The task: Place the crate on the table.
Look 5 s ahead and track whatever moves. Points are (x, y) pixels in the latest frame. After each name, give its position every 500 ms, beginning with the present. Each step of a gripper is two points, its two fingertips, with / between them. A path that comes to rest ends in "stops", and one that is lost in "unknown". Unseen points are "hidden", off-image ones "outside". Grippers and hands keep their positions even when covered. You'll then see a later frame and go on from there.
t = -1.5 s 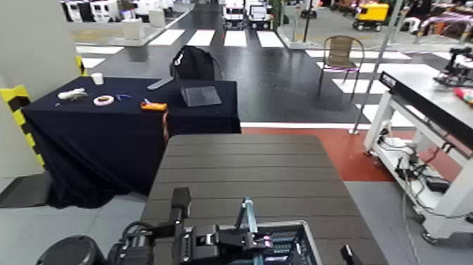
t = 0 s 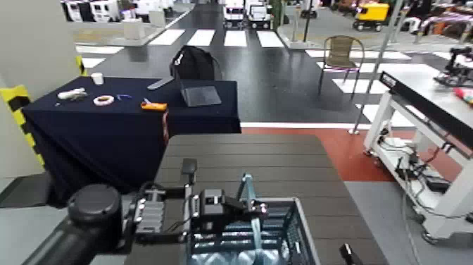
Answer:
blue plastic crate with handle: (248, 241) (258, 224) (261, 216) (259, 213) (259, 212) (261, 216) (262, 222) (258, 221) stops
left gripper: (267, 208)/(264, 213) (276, 187)/(273, 192) (278, 177)/(275, 182) (276, 173)/(272, 178) (274, 172)/(271, 177) (276, 171)/(270, 179) (275, 165)/(266, 184) (271, 157)/(259, 188) (257, 151)/(250, 165) (240, 147)/(235, 151) (213, 157)/(195, 160)
right gripper: (298, 245)/(345, 247) (297, 244)/(345, 246) (295, 243)/(343, 244) (293, 242)/(340, 243) (289, 241)/(337, 241) (287, 241)/(335, 240) (287, 241)/(334, 240) (287, 241)/(333, 240) (290, 242)/(337, 242) (294, 243)/(342, 244) (299, 244)/(347, 245)

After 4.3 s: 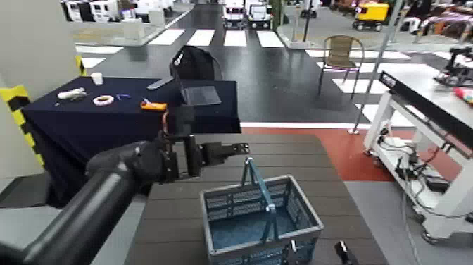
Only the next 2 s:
left gripper: (249, 148)/(245, 151) (225, 144)/(220, 151) (195, 175)/(158, 172) (181, 204)/(138, 201) (168, 233)/(118, 230)
right gripper: (293, 243)/(340, 244) (297, 244)/(345, 244) (302, 245)/(350, 247) (304, 247)/(352, 249) (306, 248)/(354, 251)

